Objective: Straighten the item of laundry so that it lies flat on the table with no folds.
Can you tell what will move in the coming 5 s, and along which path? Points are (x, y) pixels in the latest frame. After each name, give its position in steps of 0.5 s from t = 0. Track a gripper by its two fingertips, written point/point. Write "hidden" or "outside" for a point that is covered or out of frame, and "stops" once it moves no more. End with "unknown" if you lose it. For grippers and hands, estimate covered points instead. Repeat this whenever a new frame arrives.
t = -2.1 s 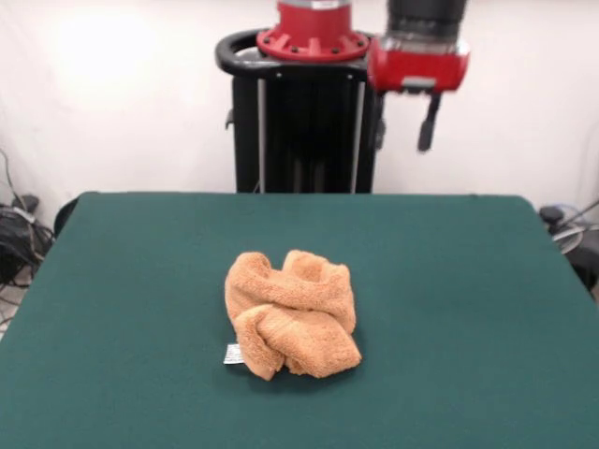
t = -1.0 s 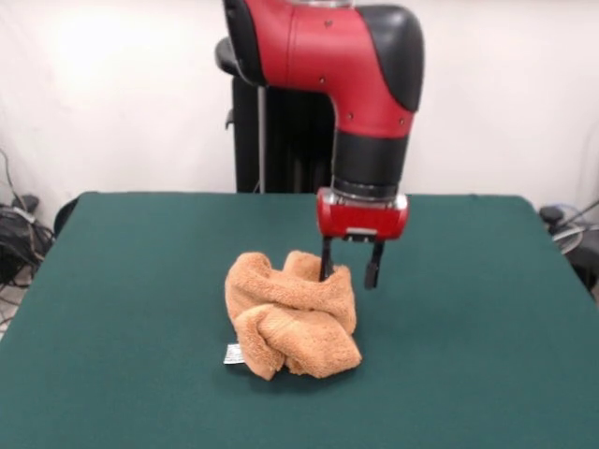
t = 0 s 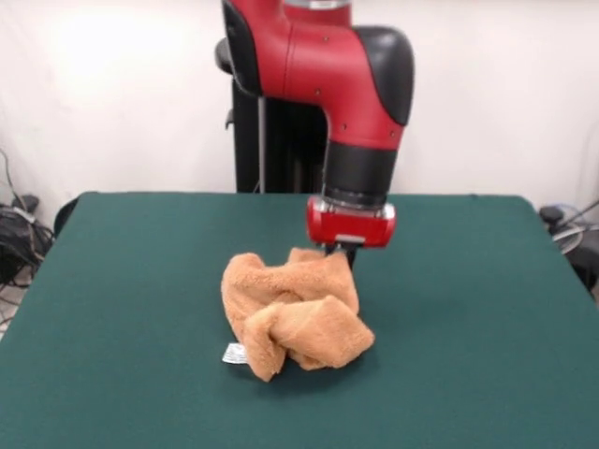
orange towel: (295, 312) (329, 256) (387, 161) (348, 134) (226, 183) (148, 261) (181, 314) (257, 304) (304, 273) (309, 271) (309, 271)
gripper: (336, 297)/(336, 297) (351, 201)/(351, 201) (412, 106)/(412, 106) (386, 62)/(386, 62) (258, 103)/(258, 103) (164, 190)/(164, 190) (208, 254)/(208, 254) (307, 249)/(307, 249) (377, 207)/(354, 209) (399, 191)/(369, 191) (405, 203)/(372, 199)

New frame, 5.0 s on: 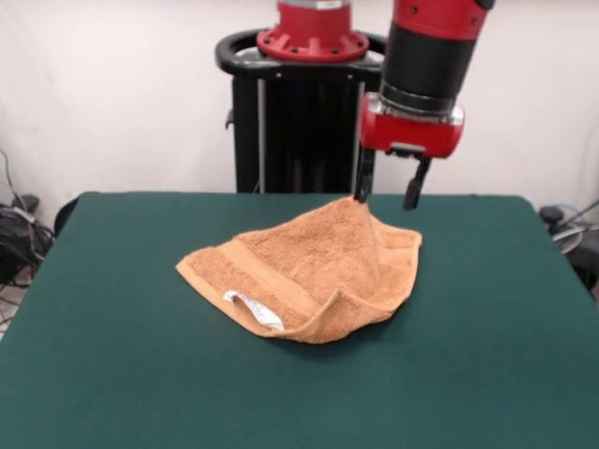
orange towel: (309, 271) (309, 271) (309, 272) (309, 274) (310, 274) (321, 272) (351, 268) (376, 277) (403, 277) (459, 273) (459, 275)
gripper: (404, 205)/(371, 201) (385, 275)/(349, 270) (346, 331)/(313, 325) (329, 333)/(298, 328) (331, 325)/(321, 323) (364, 305)/(364, 305) (444, 265)/(444, 265) (485, 245)/(485, 245) (514, 246)/(514, 246) (563, 229)/(560, 229) (561, 219)/(530, 215)

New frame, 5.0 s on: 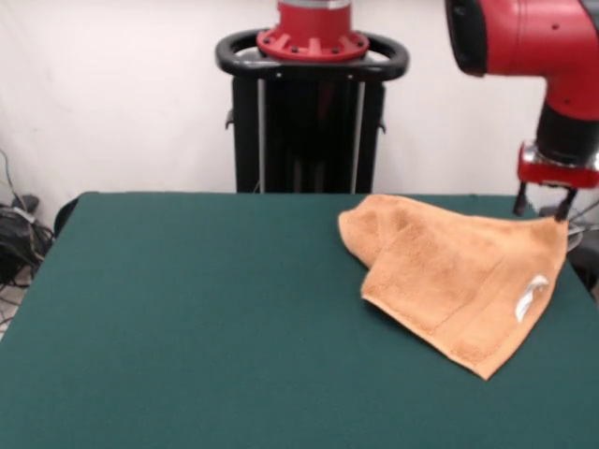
orange towel: (459, 275) (459, 275) (459, 275) (456, 274) (450, 272) (448, 272) (454, 267) (463, 259) (469, 251) (465, 256) (452, 268)
gripper: (561, 219)/(530, 215) (518, 212)/(487, 206) (469, 264)/(438, 256) (389, 285)/(361, 276) (368, 278)/(340, 270) (356, 237)/(329, 229) (395, 233)/(368, 228) (436, 219)/(410, 216) (448, 238)/(422, 235) (437, 238)/(437, 238) (407, 232)/(407, 232)

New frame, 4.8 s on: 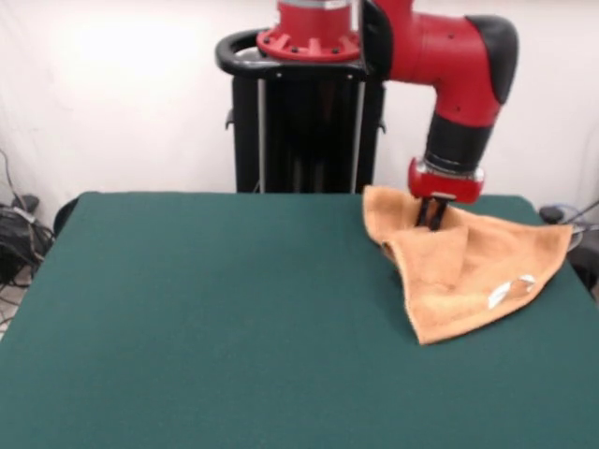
orange towel: (461, 262) (439, 276) (421, 289) (412, 293) (327, 298) (308, 303) stops
gripper: (428, 234)/(428, 234) (380, 233)/(380, 233) (347, 246)/(347, 246) (340, 250)/(340, 250) (268, 232)/(268, 232) (183, 233)/(183, 233) (211, 244)/(183, 236) (269, 192)/(239, 183) (349, 207)/(317, 201) (414, 273)/(382, 270) (431, 276)/(402, 272)

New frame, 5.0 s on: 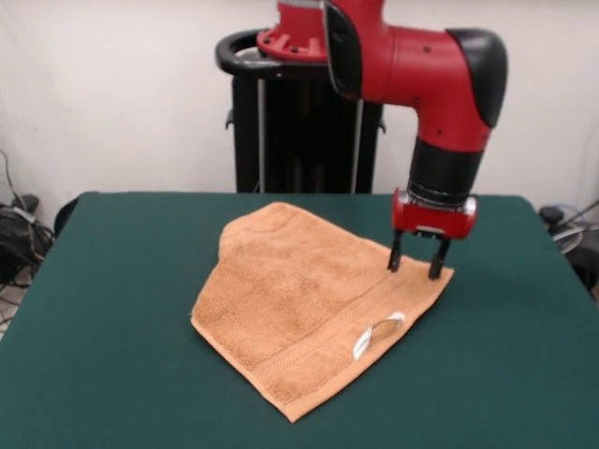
orange towel: (309, 305) (306, 306) (305, 307) (306, 307) (306, 307) (306, 307) (306, 307) (306, 307) (306, 306) (312, 304) (338, 301)
gripper: (434, 280)/(404, 277) (418, 280)/(399, 276) (407, 282)/(407, 282) (408, 282)/(408, 282) (439, 268)/(439, 268) (460, 248)/(460, 248) (453, 222)/(453, 222) (403, 238)/(403, 238) (358, 283)/(358, 283) (368, 293)/(368, 293) (389, 289)/(389, 289)

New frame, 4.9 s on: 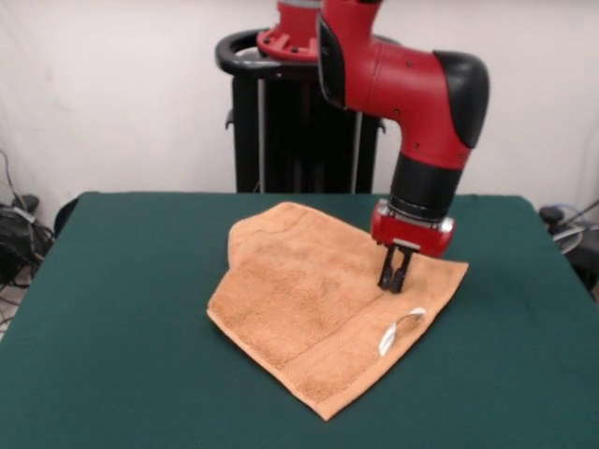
orange towel: (330, 301) (369, 298) (417, 291) (458, 282) (465, 280) (465, 280) (465, 280) (465, 280) (465, 280) (464, 280) (457, 282)
gripper: (389, 289)/(389, 289) (422, 287)/(422, 287) (474, 276)/(474, 276) (519, 257)/(519, 257) (553, 207)/(553, 207) (532, 192)/(532, 192) (488, 206)/(488, 206) (465, 219)/(465, 219) (372, 263)/(372, 263) (363, 287)/(363, 287) (359, 286)/(359, 286)

